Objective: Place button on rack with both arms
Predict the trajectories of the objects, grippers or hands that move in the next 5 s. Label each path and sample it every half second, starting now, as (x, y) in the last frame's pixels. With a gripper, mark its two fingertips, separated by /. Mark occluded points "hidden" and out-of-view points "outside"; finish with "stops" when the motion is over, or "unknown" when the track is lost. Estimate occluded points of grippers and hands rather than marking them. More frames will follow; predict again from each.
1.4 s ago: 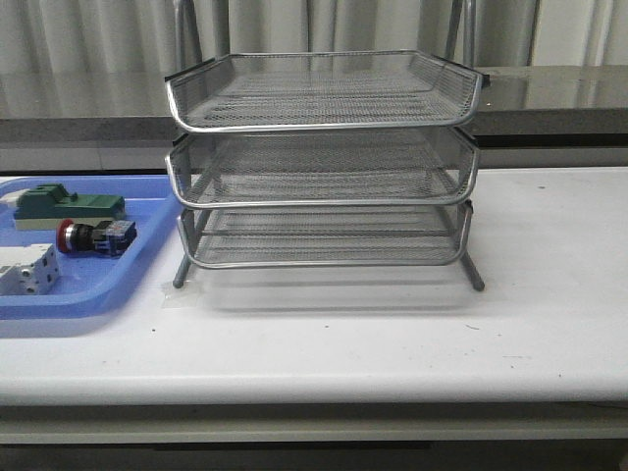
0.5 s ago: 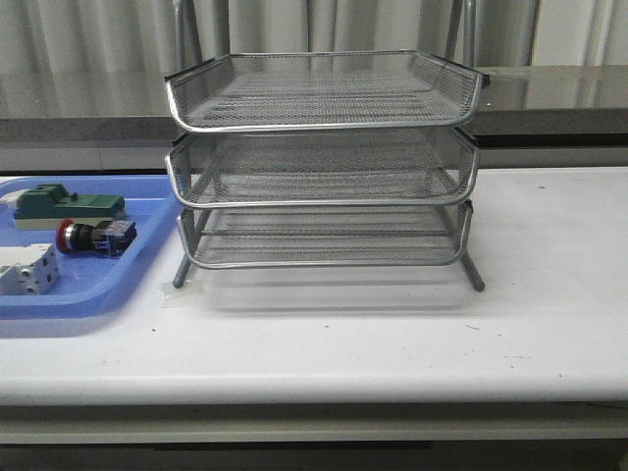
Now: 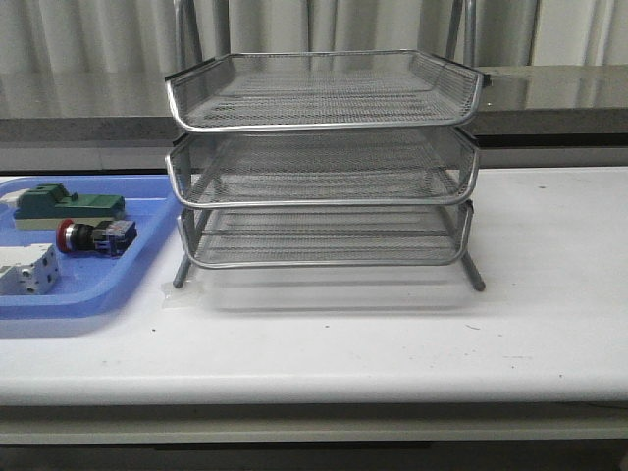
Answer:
silver wire mesh tray: (323, 167) (323, 167) (323, 167) (323, 167) (323, 167) (323, 167) (323, 167) (323, 167) (320, 169) (315, 175) (309, 189)
robot's right gripper: outside outside outside (550, 148)/(593, 182) (501, 179)/(539, 207) (460, 183)/(494, 208) (448, 187)/(481, 210) (449, 202)/(469, 217) (447, 207)/(461, 217) (444, 219)/(459, 229) (443, 247)/(460, 257)

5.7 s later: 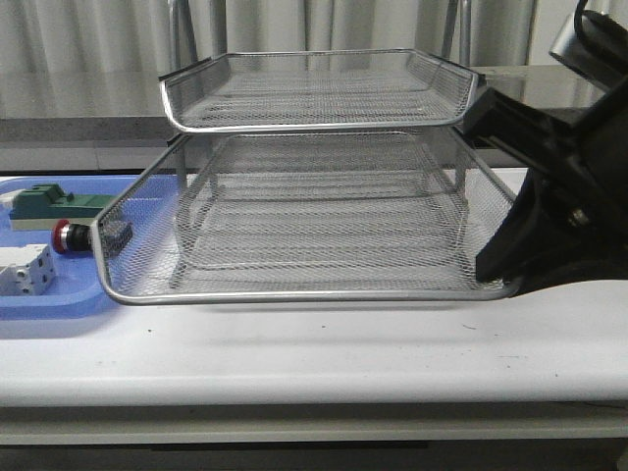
robot's right gripper: (475, 292)/(495, 304) (469, 276)/(551, 310) outside outside outside outside outside stops

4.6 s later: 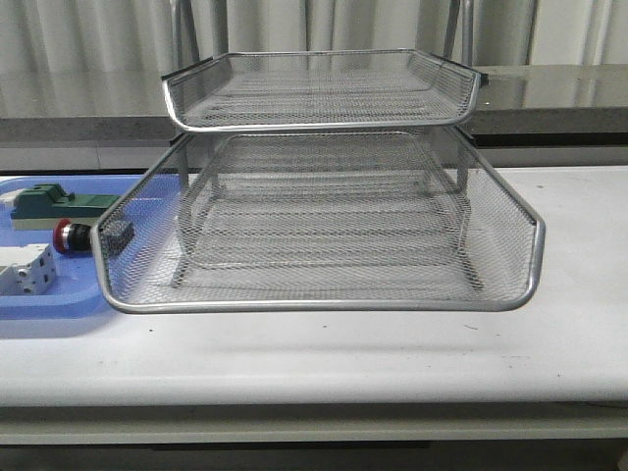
red-capped push button switch: (95, 237) (95, 237) (95, 237) (95, 237) (95, 237) (95, 236) (97, 226) (98, 217) (91, 154) (70, 47) (136, 21)
robot's left gripper: outside outside outside outside/(9, 101) (50, 138)/(63, 166) (92, 210)/(94, 239) (99, 243)/(98, 273) (105, 239)/(104, 255) (106, 172)/(108, 183) (76, 50)/(82, 62) outside

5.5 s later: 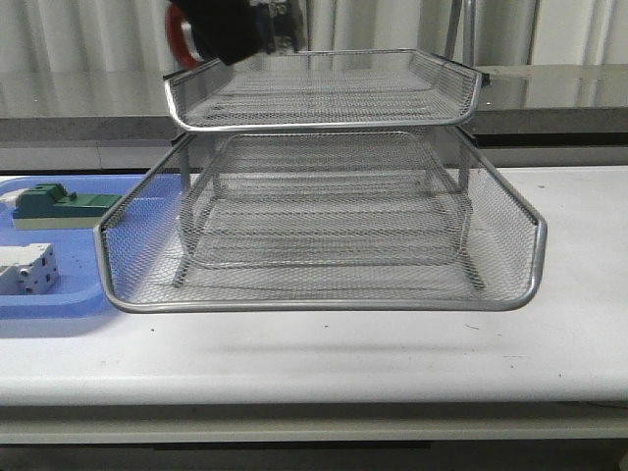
red-capped push button switch: (235, 29) (286, 191) (293, 204) (301, 224) stops
robot's left gripper: (254, 51)/(256, 63) (300, 210)/(304, 226) (303, 211)/(309, 234) (304, 175)/(314, 201) outside outside outside outside outside outside outside

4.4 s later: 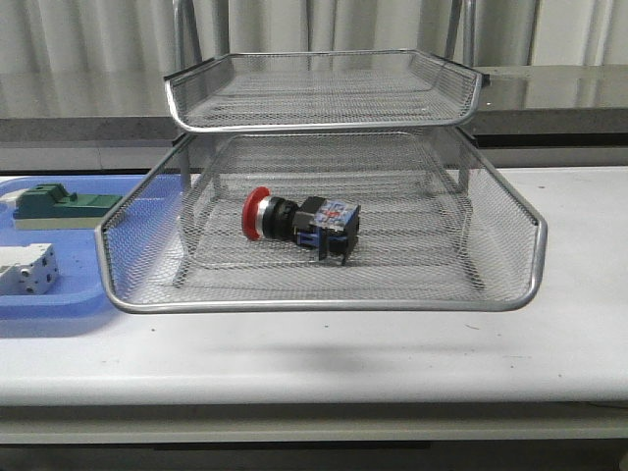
red-capped push button switch: (301, 224) (301, 224) (301, 224) (301, 224) (301, 224) (303, 208) (307, 183) (310, 157) stops
silver wire mesh tray: (320, 222) (320, 222) (320, 222) (320, 222) (320, 222) (320, 208) (321, 186) (322, 164) stops
robot's right gripper: outside outside outside outside (585, 329)/(585, 329) (387, 412)/(387, 412) (341, 337)/(341, 337) (370, 241)/(370, 241) (386, 195)/(386, 195) (596, 63)/(596, 63) outside

